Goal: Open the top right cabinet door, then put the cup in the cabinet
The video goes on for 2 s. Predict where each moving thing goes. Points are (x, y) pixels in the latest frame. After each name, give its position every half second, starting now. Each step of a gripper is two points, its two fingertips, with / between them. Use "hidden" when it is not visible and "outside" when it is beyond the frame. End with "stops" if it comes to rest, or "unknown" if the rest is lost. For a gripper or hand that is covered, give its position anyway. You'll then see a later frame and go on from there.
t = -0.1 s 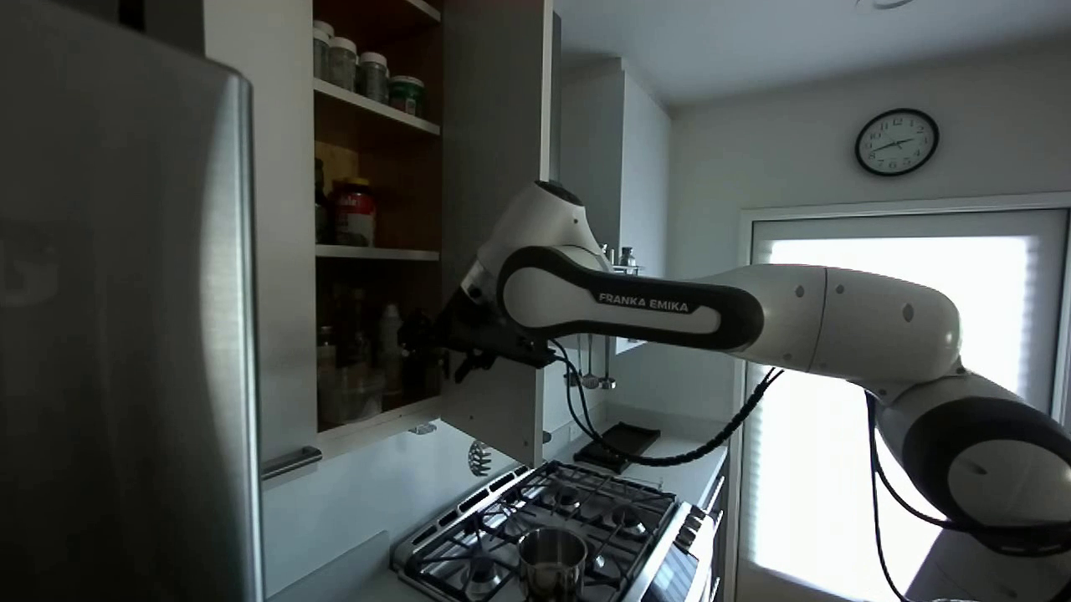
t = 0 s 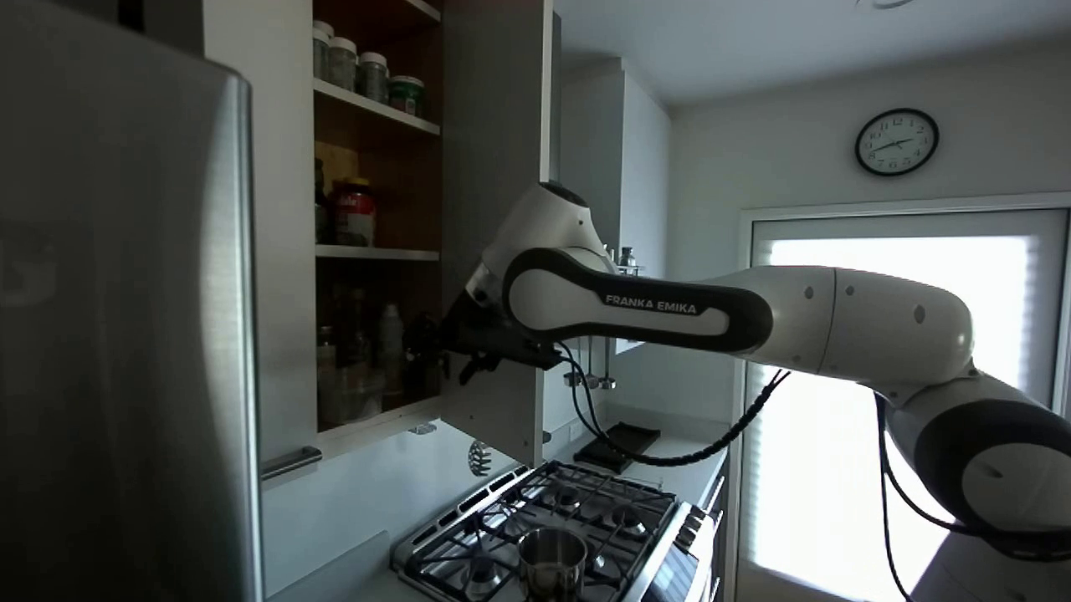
gripper: (460, 379)/(409, 369) (472, 384)/(422, 377) (481, 367)/(436, 365) (526, 357)/(488, 358) (561, 338)/(532, 340)

